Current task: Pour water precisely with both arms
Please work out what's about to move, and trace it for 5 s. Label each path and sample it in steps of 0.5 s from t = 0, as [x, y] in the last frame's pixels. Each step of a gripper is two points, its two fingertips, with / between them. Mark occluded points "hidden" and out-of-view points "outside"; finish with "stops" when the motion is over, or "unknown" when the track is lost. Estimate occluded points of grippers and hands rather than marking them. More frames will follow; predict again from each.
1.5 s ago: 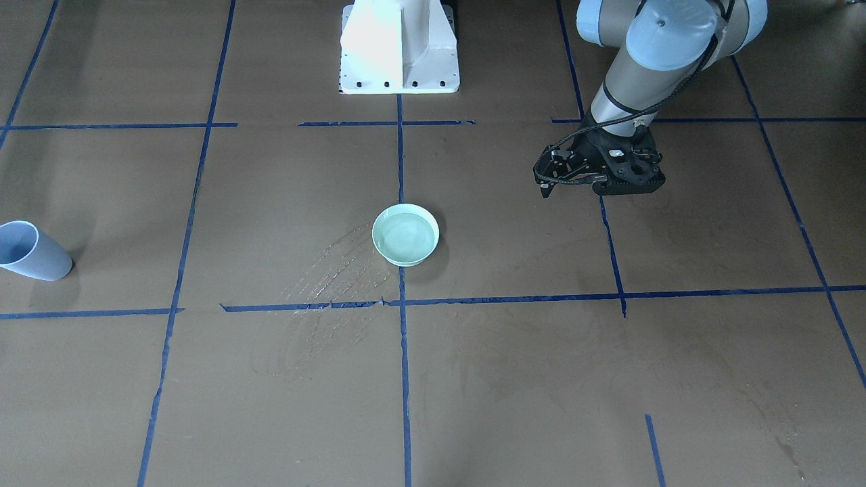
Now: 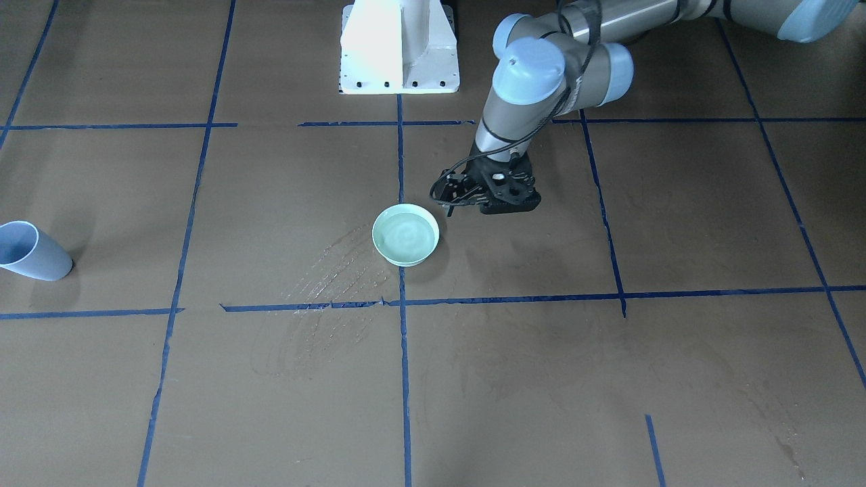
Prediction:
pale green bowl: [406, 235] [406, 235] [406, 235] [405, 235] [405, 234] [411, 234] [433, 234] [476, 234] [569, 233] [645, 220] [681, 215]
robot's left gripper: [491, 211]/[445, 215] [464, 225]/[423, 232] [454, 224]/[415, 231] [445, 224]/[416, 230] [430, 227]/[429, 228] [432, 229]/[431, 229] [449, 229]/[448, 229] [497, 230]/[496, 230] [597, 233]/[596, 233] [677, 222]/[676, 222] [719, 218]/[718, 218]

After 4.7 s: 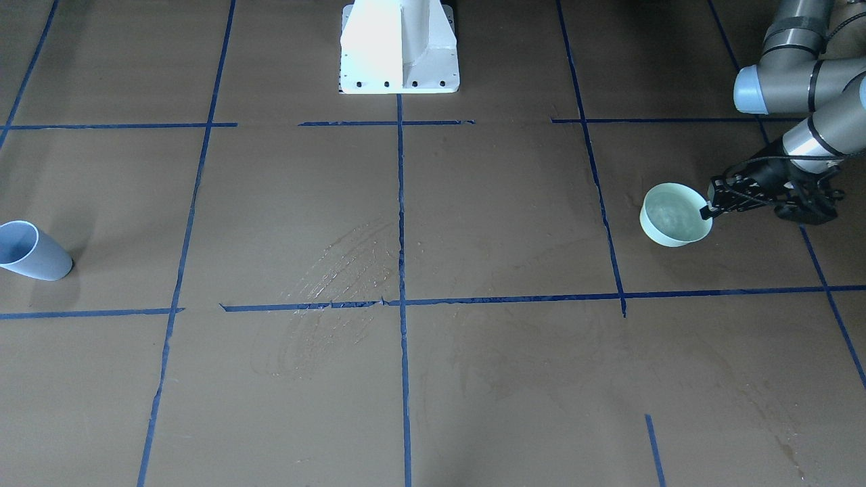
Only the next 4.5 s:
pale green bowl: [675, 215] [686, 216] [696, 216] stops
robot's left gripper: [698, 219]/[697, 219] [724, 220]/[724, 220] [724, 218]/[723, 218] [743, 221]/[714, 215] [786, 227]/[747, 218] [859, 225]/[812, 215] outside outside outside outside

